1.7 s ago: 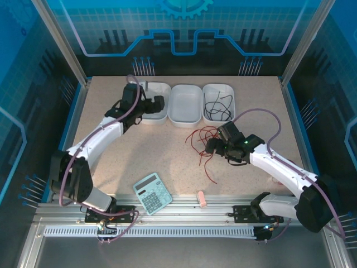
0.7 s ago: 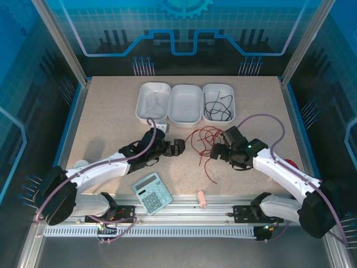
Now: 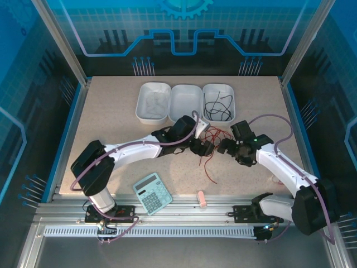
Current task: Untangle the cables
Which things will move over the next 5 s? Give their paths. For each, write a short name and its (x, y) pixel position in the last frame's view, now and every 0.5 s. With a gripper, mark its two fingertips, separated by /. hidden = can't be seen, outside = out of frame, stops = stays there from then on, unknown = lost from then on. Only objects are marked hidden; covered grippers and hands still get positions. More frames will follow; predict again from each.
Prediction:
red cable: (205, 138) (206, 139) (206, 139) (204, 141) (201, 143) (196, 140) (191, 131) (186, 120) (169, 108) (168, 97) (181, 93)
red cable: (209, 152) (209, 152) (209, 152) (209, 153) (209, 155) (211, 151) (214, 148) (215, 147) (216, 146) (221, 148) (229, 149)
red cable: (206, 142) (206, 142) (206, 142) (203, 144) (199, 148) (195, 149) (190, 150) (185, 151) (180, 152) (181, 152) (179, 156)
red cable: (214, 136) (214, 136) (214, 136) (212, 138) (208, 142) (203, 140) (199, 140) (195, 140) (179, 142) stops
robot's left gripper: (199, 136)/(212, 146) (206, 149)/(212, 158) (203, 152)/(207, 159) (205, 152)/(205, 153) (206, 143)/(206, 143) (205, 137)/(205, 137) (203, 133)/(203, 133) (181, 108)/(181, 109) (162, 98)/(162, 98) (163, 87)/(163, 87) (183, 77)/(183, 77)
robot's right gripper: (223, 150)/(241, 159) (230, 148)/(248, 159) (229, 149)/(247, 159) (228, 149)/(246, 159) (223, 147)/(240, 156) (207, 147)/(221, 152) (210, 146)/(214, 148) (221, 151)/(222, 151) (231, 154)/(231, 154) (233, 150)/(234, 150) (237, 150)/(237, 151)

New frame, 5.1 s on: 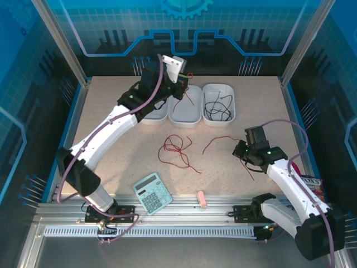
red cable: (185, 92) (186, 99) (188, 106) (189, 110) (191, 110) (191, 110) (192, 110) (190, 110) (188, 110) stops
red cable: (231, 150) (233, 145) (235, 141) (237, 139) (239, 140) (239, 140) (239, 140) (238, 139) (237, 137) (229, 126) (210, 109)
robot's left gripper: (186, 79)/(186, 79) (191, 89)/(191, 89) (189, 95)/(193, 97) (190, 99)/(196, 101) (197, 108)/(204, 111) (198, 109)/(205, 112) (198, 112)/(204, 115) (198, 113)/(200, 114) (195, 113)/(197, 114) (187, 110)/(197, 113) (155, 105)/(175, 107)
robot's right gripper: (238, 150)/(239, 151) (243, 142)/(243, 143) (243, 136)/(244, 136) (243, 137)/(244, 137) (244, 137)/(245, 138) (244, 137)/(245, 138) (244, 137)/(245, 138) (243, 137)/(244, 138) (241, 137)/(242, 137) (235, 125)/(236, 126) (214, 107)/(215, 107)

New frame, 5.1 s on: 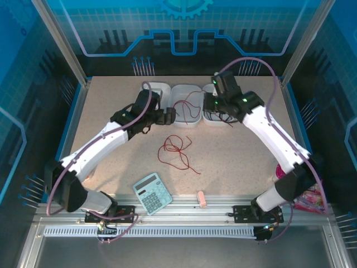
red cable: (204, 104) (185, 99) (185, 103) (184, 104) stops
robot's left gripper: (150, 111)/(171, 113) (140, 119)/(161, 119) (141, 122)/(161, 122) (143, 123)/(163, 122) (143, 123)/(163, 123) (144, 123)/(164, 123) (145, 124)/(165, 123) (140, 130)/(159, 126) (133, 143)/(150, 134) stops
robot's right gripper: (207, 102)/(208, 102) (189, 93)/(190, 93) (184, 96)/(184, 96) (179, 99)/(179, 99) (179, 102)/(180, 102) (182, 104)/(186, 105) (183, 97)/(192, 98) (183, 125)/(193, 123) (181, 149)/(189, 146) (182, 161)/(187, 159) (184, 161)/(184, 161)

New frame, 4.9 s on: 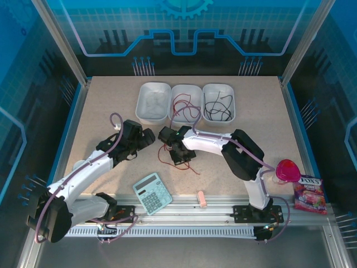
red cable: (178, 158) (177, 152) (176, 142) (173, 130) (172, 111) (174, 96) (175, 82) (177, 68) (177, 75) (178, 83) (180, 89)
red cable: (177, 143) (177, 143) (178, 145) (178, 144) (175, 140) (173, 139) (171, 138) stops
robot's left gripper: (132, 145)/(149, 136) (134, 145)/(152, 136) (143, 142)/(160, 135) (144, 140)/(161, 134) (135, 134)/(152, 128) (133, 136)/(150, 129) (133, 137)/(151, 130) (133, 137)/(151, 130) (133, 140)/(151, 133) stops
robot's right gripper: (183, 161)/(184, 161) (181, 151)/(182, 150) (183, 139)/(184, 139) (181, 126)/(181, 126) (181, 99)/(182, 99) (185, 70)/(185, 70) (190, 54)/(191, 54) (192, 52)/(192, 52) (188, 54)/(188, 54) (188, 56)/(189, 56) (185, 65)/(185, 65)

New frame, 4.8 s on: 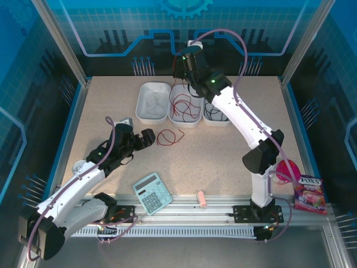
red cable: (178, 87) (182, 93) (184, 99) (186, 106) stops
robot's right gripper: (182, 64)/(182, 64) (197, 72)/(198, 72) (203, 85)/(203, 85) (196, 101)/(196, 101) (183, 102)/(183, 102) (181, 99)/(181, 99) (183, 108)/(184, 109) (185, 107)/(194, 109) (192, 97)/(201, 98) (192, 96)/(196, 96) (193, 104)/(194, 104)

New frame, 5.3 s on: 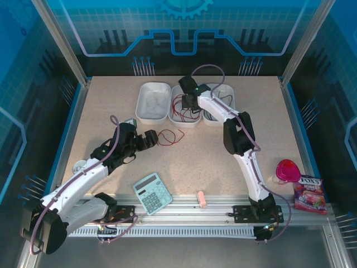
red cable: (170, 137) (170, 137) (169, 137) (169, 137) (168, 137) hidden hidden hidden hidden (183, 110) (183, 110)
robot's left gripper: (136, 141)/(154, 135) (133, 142)/(151, 135) (120, 145)/(138, 135) (118, 147)/(135, 136) (118, 147)/(135, 137) (118, 147)/(135, 137) (119, 147)/(135, 137) (121, 147)/(137, 136) (121, 147)/(137, 136) (121, 146)/(137, 136) (115, 141)/(133, 132)
robot's right gripper: (191, 106)/(191, 106) (178, 104)/(185, 103) (158, 140)/(170, 134) (156, 145)/(168, 138) (164, 140)/(165, 139) (163, 135)/(163, 134) (168, 121)/(169, 121) (176, 103)/(176, 103) (176, 103)/(177, 102) (174, 108)/(182, 103) (188, 106)/(206, 99)

